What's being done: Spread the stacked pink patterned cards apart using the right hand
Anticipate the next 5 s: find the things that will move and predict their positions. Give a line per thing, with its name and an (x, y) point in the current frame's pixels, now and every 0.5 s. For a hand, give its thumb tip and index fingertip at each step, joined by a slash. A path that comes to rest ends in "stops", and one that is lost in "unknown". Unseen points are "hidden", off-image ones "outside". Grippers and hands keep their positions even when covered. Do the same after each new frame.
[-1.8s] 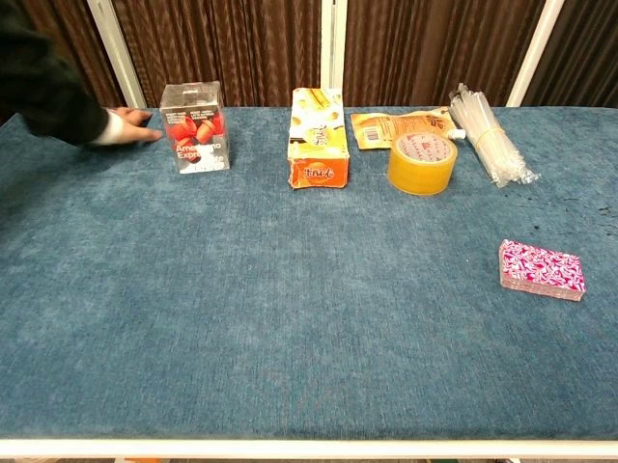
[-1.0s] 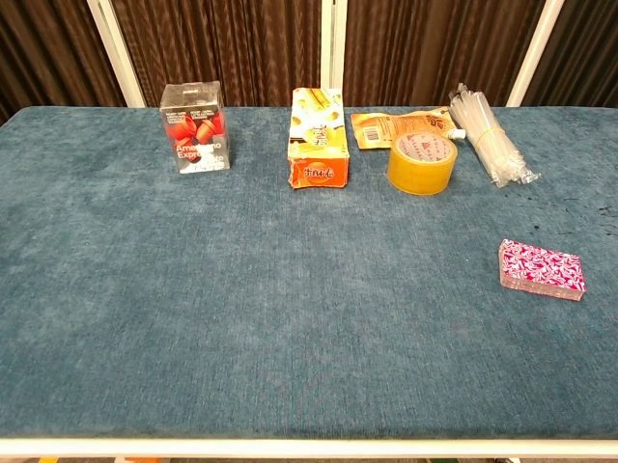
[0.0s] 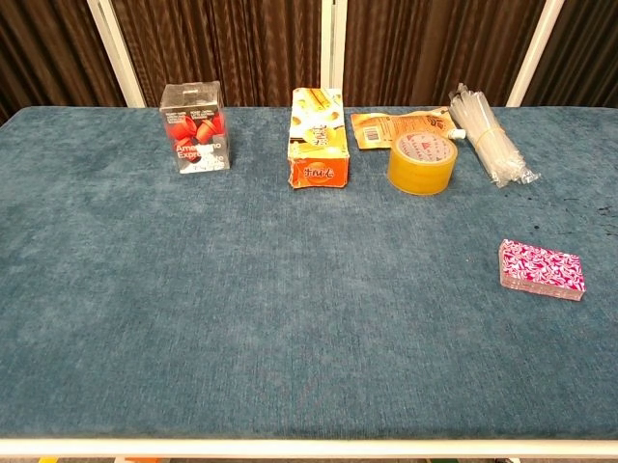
pink patterned cards: (542, 267) (542, 267) (542, 267) (542, 267) (542, 267) (542, 268) (542, 267) (542, 265) (541, 257) (513, 235) (438, 232)
right robot hand: outside (609, 283)/(578, 212) (584, 289)/(556, 222) (561, 294)/(536, 231) (548, 294)/(527, 237) (545, 292)/(527, 242) (544, 290)/(528, 245) (544, 286)/(528, 243) (543, 279)/(527, 235) (515, 259)/(499, 215) (442, 255)/(425, 212)

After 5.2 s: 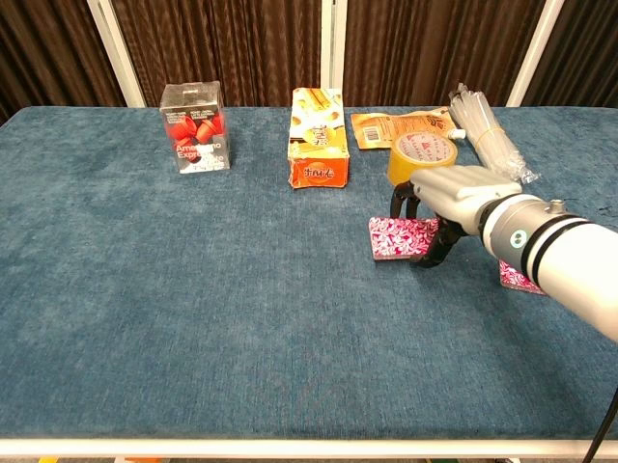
pink patterned cards: (408, 238) (404, 251) stops
right robot hand: (411, 259)/(394, 218) (409, 272)/(386, 224) (454, 258)/(425, 197) (525, 263)/(498, 199) (540, 285)/(514, 222) (540, 293)/(512, 231) (536, 295)/(513, 239) (534, 293)/(516, 249) (534, 292)/(516, 250) (533, 290)/(517, 249) (533, 286)/(517, 242)

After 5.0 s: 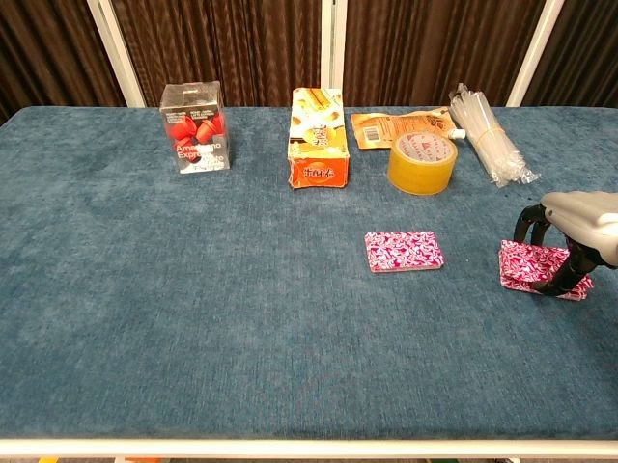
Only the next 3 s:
pink patterned cards: (546, 265) (548, 261) (550, 237) (546, 217) (539, 215) (532, 221) (529, 223)
right robot hand: (533, 286)/(517, 242) (535, 283)/(519, 239) (537, 257)/(521, 216) (534, 236)/(518, 198) (527, 232)/(513, 196) (520, 233)/(505, 195) (518, 228)/(499, 185)

